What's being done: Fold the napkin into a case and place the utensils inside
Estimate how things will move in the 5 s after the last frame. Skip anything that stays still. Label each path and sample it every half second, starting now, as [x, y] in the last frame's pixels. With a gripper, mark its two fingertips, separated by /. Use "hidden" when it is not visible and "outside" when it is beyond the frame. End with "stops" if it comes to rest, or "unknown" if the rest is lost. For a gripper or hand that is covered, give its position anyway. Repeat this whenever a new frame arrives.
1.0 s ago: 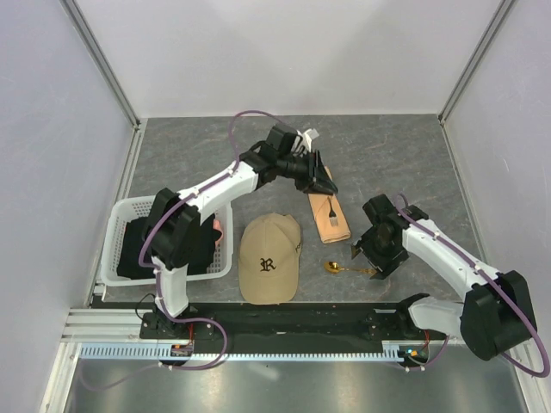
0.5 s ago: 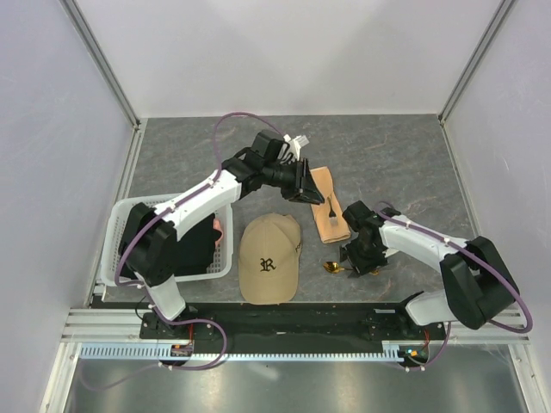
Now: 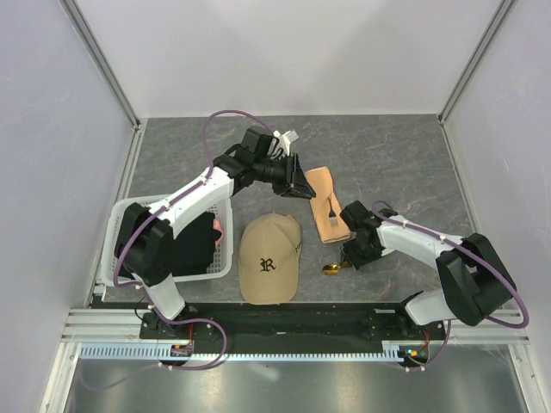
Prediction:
gold spoon: [346, 264] [341, 242] [332, 226] [327, 217] [327, 217] [331, 218] [331, 219] [330, 217] [326, 210] [326, 204] [326, 200]
robot's left gripper: [311, 196]/[315, 194] [322, 200]/[327, 197] [328, 202]/[335, 197] [330, 197]/[330, 197] [318, 181]/[320, 179] [322, 183]/[322, 183] [322, 178]/[322, 178] [319, 181]/[319, 181] stops
robot's right gripper: [342, 267]/[342, 267] [340, 242]/[340, 242] [320, 215]/[320, 215] [318, 217]/[322, 216] [322, 220]/[322, 220] [330, 229]/[330, 229] [330, 231]/[330, 231] [329, 233]/[329, 233] [323, 221]/[323, 221] [325, 213]/[325, 213] [326, 208]/[326, 208]

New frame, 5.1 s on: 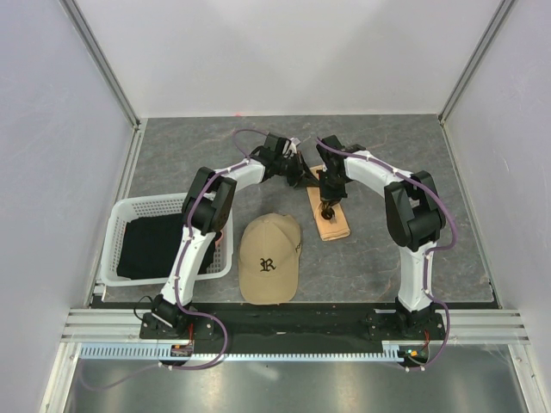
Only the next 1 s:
robot's right gripper: [326, 207]/[326, 207] [322, 206]/[330, 206] [332, 198]/[348, 198]

